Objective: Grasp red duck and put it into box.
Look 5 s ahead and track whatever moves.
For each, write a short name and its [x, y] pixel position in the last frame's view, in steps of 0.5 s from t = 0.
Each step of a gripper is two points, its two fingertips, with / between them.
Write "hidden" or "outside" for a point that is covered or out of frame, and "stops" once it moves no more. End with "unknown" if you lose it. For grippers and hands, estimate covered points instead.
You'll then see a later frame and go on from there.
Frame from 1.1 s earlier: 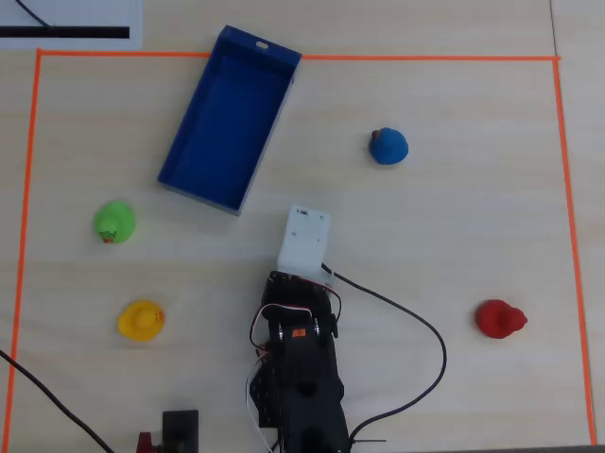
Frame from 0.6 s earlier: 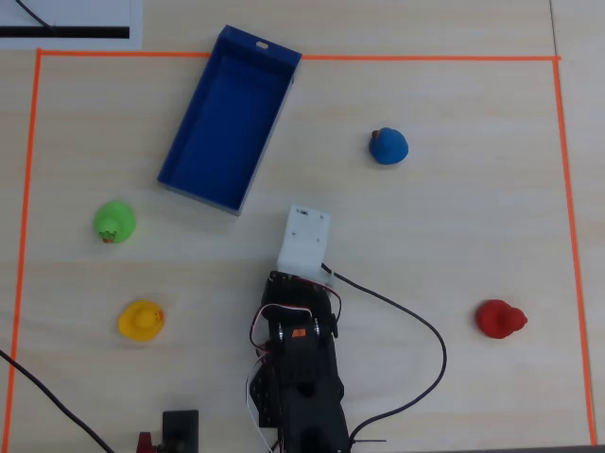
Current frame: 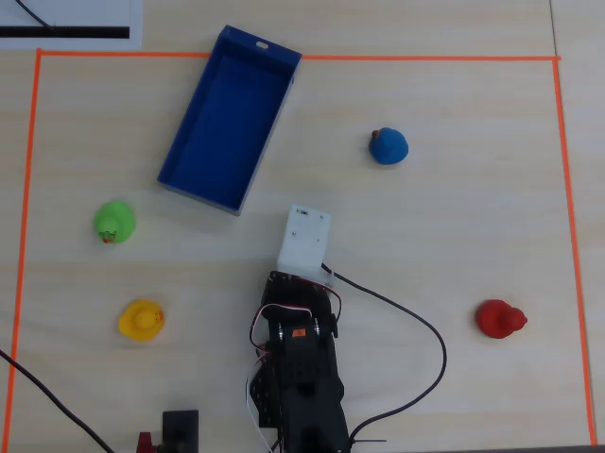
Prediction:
gripper: [290, 279]/[290, 279] [290, 279]/[290, 279] [291, 279]/[289, 278] [306, 256]/[294, 251] [428, 217]/[403, 194] [570, 229]/[544, 179] outside outside [569, 343]/[550, 295] [539, 341]/[520, 295] [523, 335]/[502, 291]

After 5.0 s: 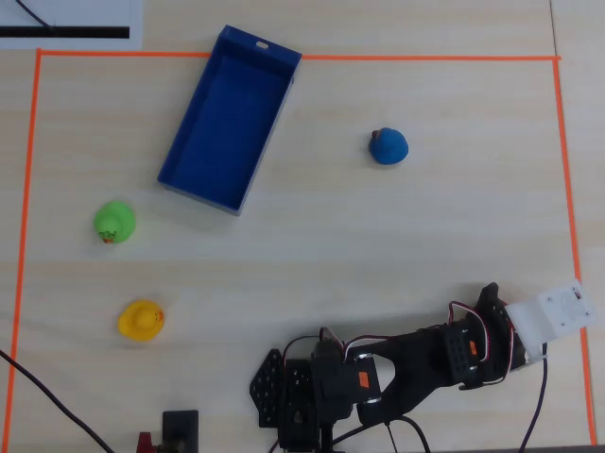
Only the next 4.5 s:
red duck: [500, 319] hidden hidden hidden [324, 174] [244, 150] [220, 156] stops
gripper: [523, 335]/[502, 291] [506, 334]/[486, 291] [508, 330]/[501, 317] [504, 255]/[502, 247] [284, 173]/[278, 166] [225, 140]/[219, 135] [237, 162]/[198, 138] [291, 227]/[291, 227] [297, 258]/[297, 258] [301, 279]/[300, 279]

